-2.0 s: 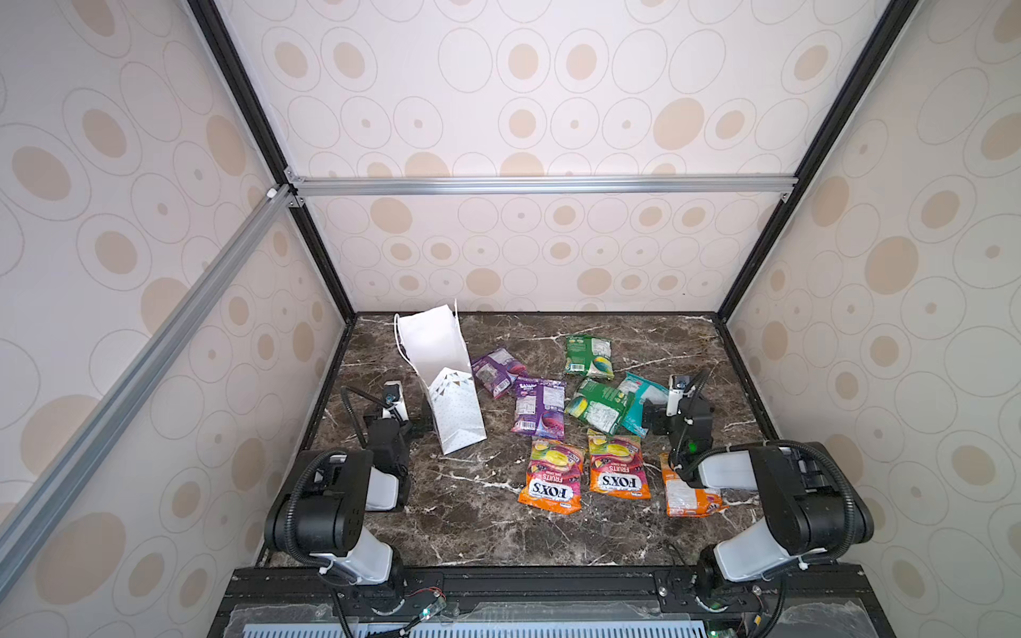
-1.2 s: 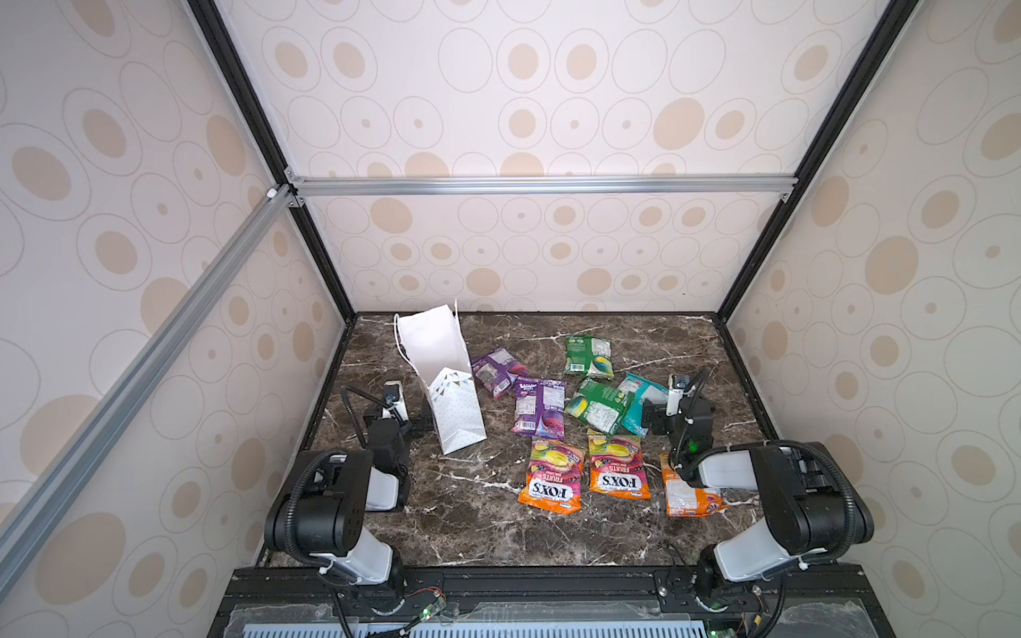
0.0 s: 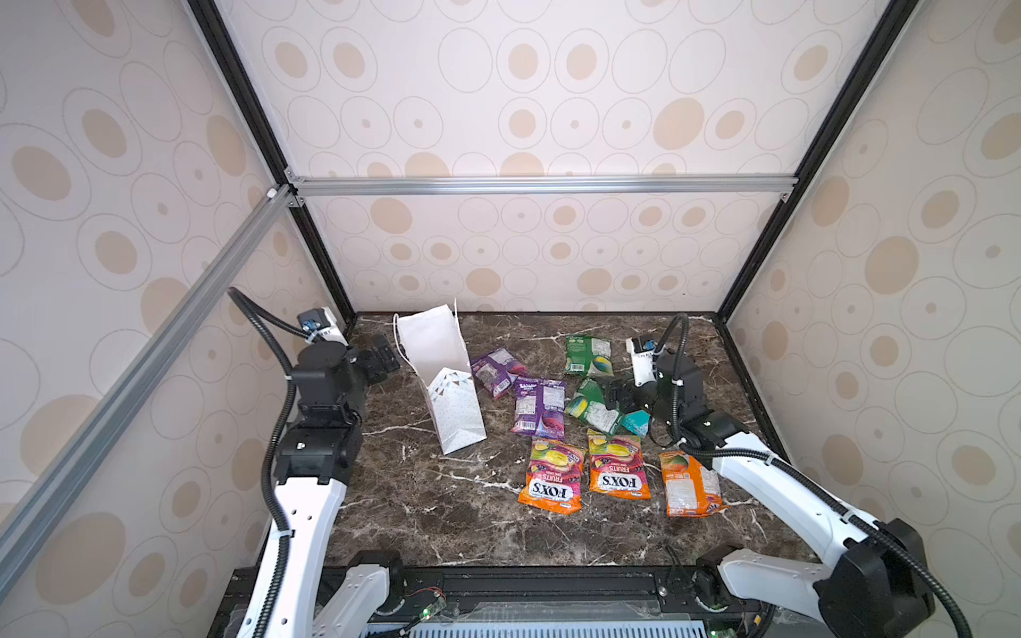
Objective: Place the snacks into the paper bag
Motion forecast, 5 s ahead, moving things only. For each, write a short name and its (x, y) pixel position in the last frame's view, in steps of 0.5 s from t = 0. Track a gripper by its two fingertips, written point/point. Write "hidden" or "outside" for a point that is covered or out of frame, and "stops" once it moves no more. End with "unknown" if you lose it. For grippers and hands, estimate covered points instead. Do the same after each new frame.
white paper bag: (444, 380) (444, 380) (444, 380) (444, 380) (458, 384) (470, 393) (466, 398) (455, 397) stops
robot's left gripper: (337, 353)/(382, 332) (365, 328)/(409, 314) (387, 335)/(414, 328) (406, 333)/(407, 332) (434, 332)/(434, 332) (448, 350)/(448, 350) (426, 358)/(426, 358) (432, 343)/(432, 343) (429, 338)/(429, 338) (429, 342)/(429, 342) (433, 333)/(433, 333)
robot's right gripper: (600, 378)/(634, 369) (573, 369)/(606, 356) (587, 381)/(622, 368) (589, 381)/(624, 369) (595, 387)/(629, 374) (599, 394)/(634, 379) (574, 396)/(604, 378) (578, 409)/(609, 400) (586, 485)/(613, 476) (577, 499)/(600, 492) (574, 504)/(594, 499)

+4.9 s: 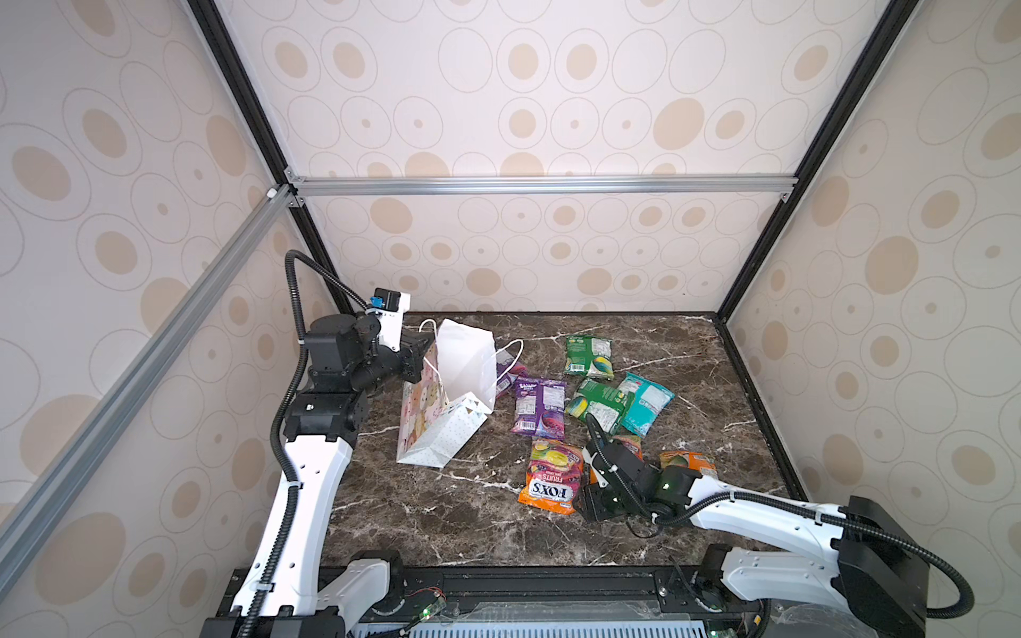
orange Fox's candy packet: (552, 475) (552, 475) (552, 475) (552, 475) (552, 475) (552, 475) (553, 475) (561, 473) (570, 463) (570, 444) (568, 426)
robot's right gripper: (574, 504)/(595, 498) (567, 502)/(587, 496) (566, 496)/(584, 493) (566, 498)/(583, 496) (564, 494)/(580, 493) (564, 495)/(578, 493) (568, 492)/(571, 491) (581, 485)/(583, 484) (584, 465)/(584, 465) (585, 448)/(585, 448) (583, 422)/(583, 422)

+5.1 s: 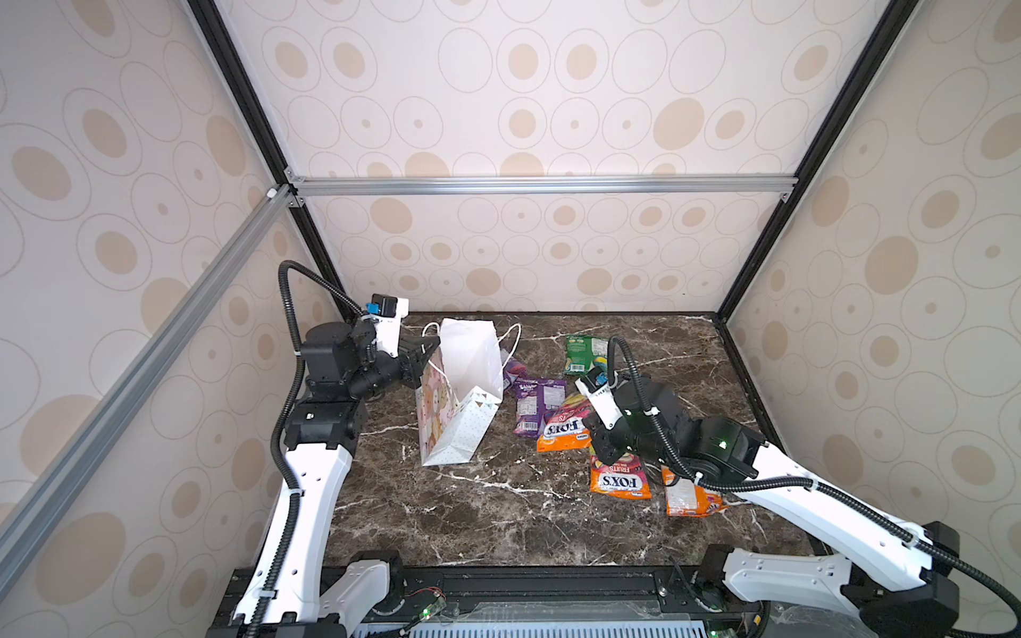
white paper bag: (459, 392) (459, 392) (460, 394) (461, 395) (462, 397) (464, 397) (465, 399) (463, 399) (465, 399) (467, 400) (450, 415)
orange Fox's candy packet: (568, 424) (570, 407) (563, 388) (551, 370) (539, 351) (514, 347) (502, 355) (497, 361) (494, 357) (490, 350) (488, 368)
robot's right gripper: (584, 420)/(584, 420) (586, 400)/(586, 400) (583, 373)/(583, 373) (571, 356)/(571, 356) (561, 340)/(561, 340) (530, 336)/(530, 336) (508, 346)/(508, 346) (503, 349)/(503, 349) (497, 337)/(497, 337) (495, 334)/(495, 334) (489, 364)/(489, 364)

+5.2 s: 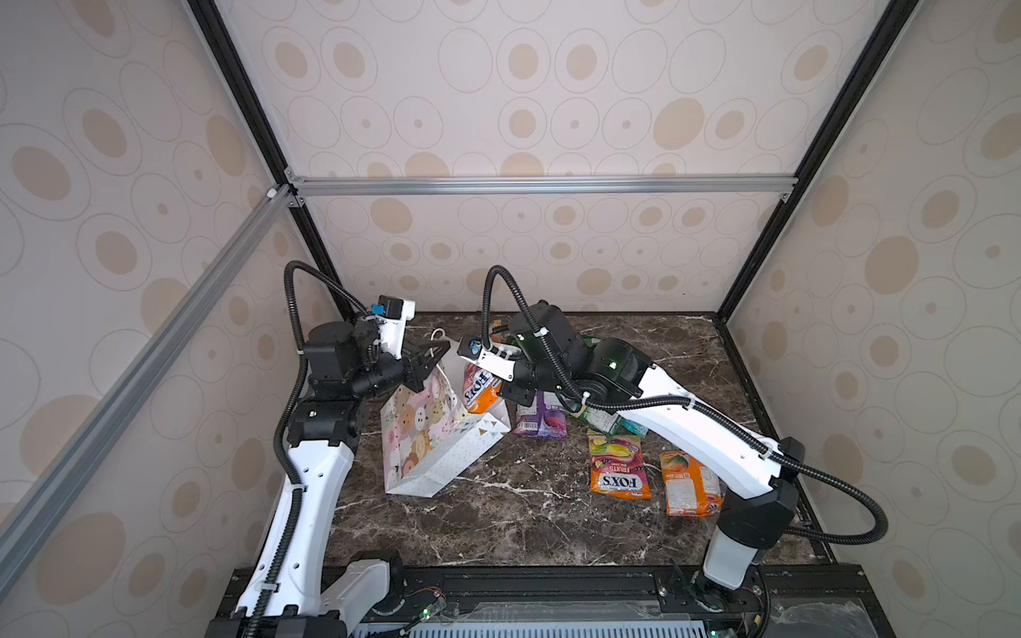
white paper bag: (442, 423) (467, 413) (466, 415) (466, 417) (469, 415) (476, 410) (479, 405) (479, 405) (482, 405) (480, 407) (472, 408)
orange Fox's candy packet: (487, 378) (485, 384) (484, 391) (482, 396) (481, 402) (483, 414) (482, 418) (482, 418) (488, 419) (489, 421) (479, 423)
robot's left gripper: (447, 345)/(447, 345) (449, 345)/(449, 346) (449, 346)/(450, 346) (450, 347)/(450, 347) (450, 347)/(450, 347) (450, 347)/(450, 347) (449, 347)/(449, 347) (449, 346)/(449, 346) (449, 347)/(449, 347) (437, 351)/(437, 351) (414, 356)/(431, 357)
robot's right gripper: (489, 368)/(489, 368) (490, 369)/(490, 369) (495, 369)/(495, 369) (482, 388)/(482, 388) (478, 392)/(482, 384) (485, 380)/(499, 362) (554, 387)/(580, 369) (542, 402)/(566, 389) (533, 382)/(535, 382) (522, 376)/(524, 375) (513, 396)/(538, 379)

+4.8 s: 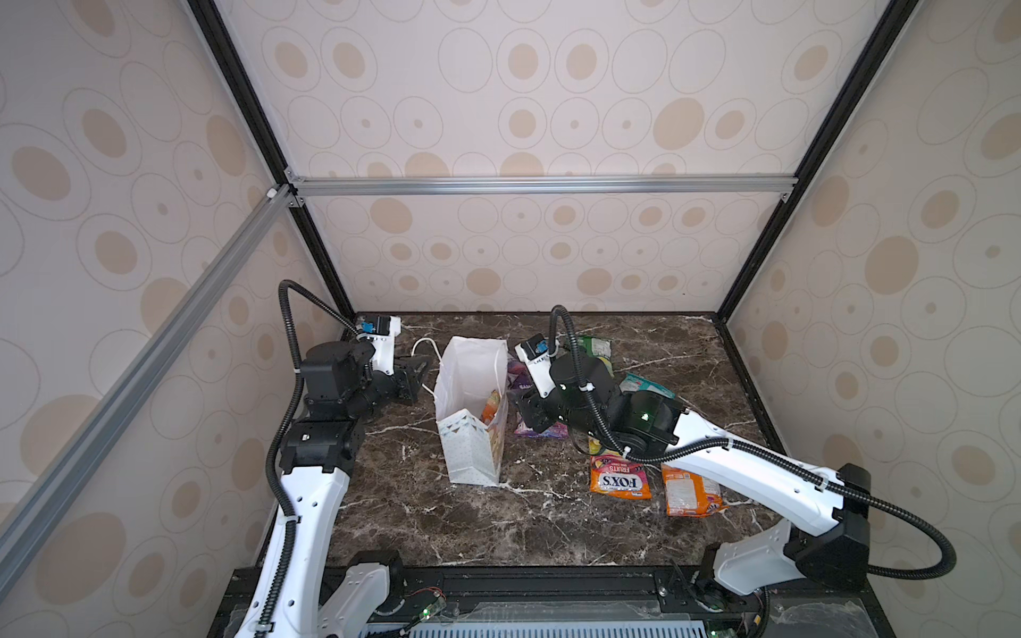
robot's left gripper: (424, 358)/(431, 359) (399, 342)/(423, 341) (404, 327)/(427, 326) (401, 331)/(422, 332) (420, 340)/(436, 343) (429, 344)/(434, 345) stops
robot's right gripper: (509, 394)/(528, 381) (558, 401)/(586, 381) (615, 424)/(648, 417) (628, 457)/(663, 458) (630, 464)/(663, 472) (625, 444)/(653, 455) (626, 445)/(651, 456) (624, 441)/(644, 451) (623, 437)/(638, 445) (628, 441)/(629, 442) (634, 438)/(634, 438)

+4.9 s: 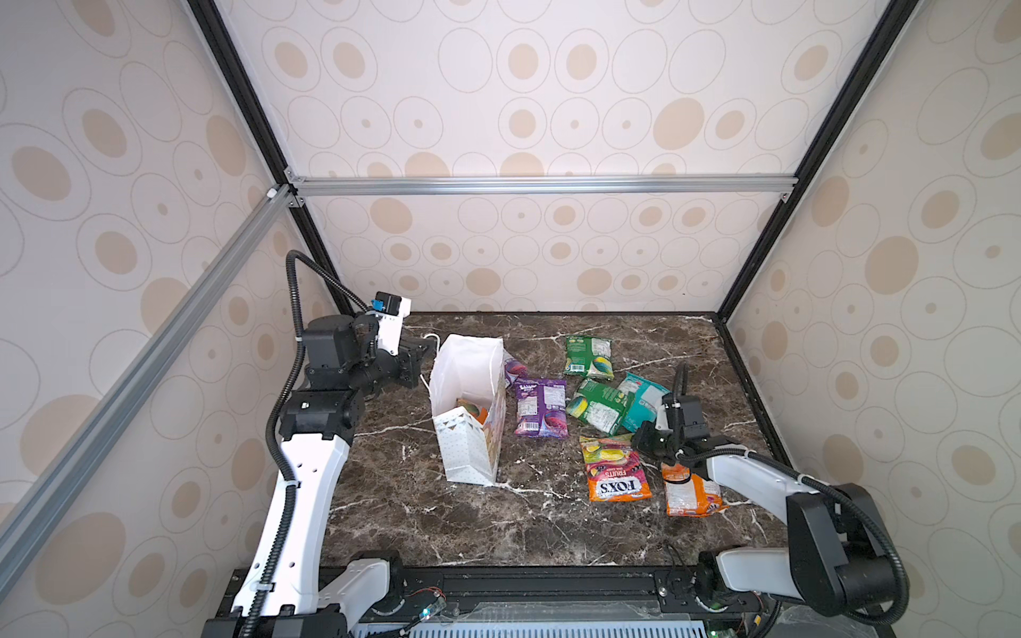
orange Fox's candy packet: (616, 469) (619, 471) (628, 464) (629, 453) (623, 428) (611, 409) (598, 390) (585, 368) (567, 333) (547, 303) (507, 301)
robot's right gripper: (632, 440)/(632, 440) (635, 438)/(635, 438) (634, 425)/(634, 425) (630, 417)/(630, 417) (624, 403)/(624, 403) (615, 394)/(615, 394) (605, 374)/(605, 374) (587, 343)/(587, 343) (570, 304)/(570, 304) (543, 271)/(543, 271) (500, 250)/(500, 250)

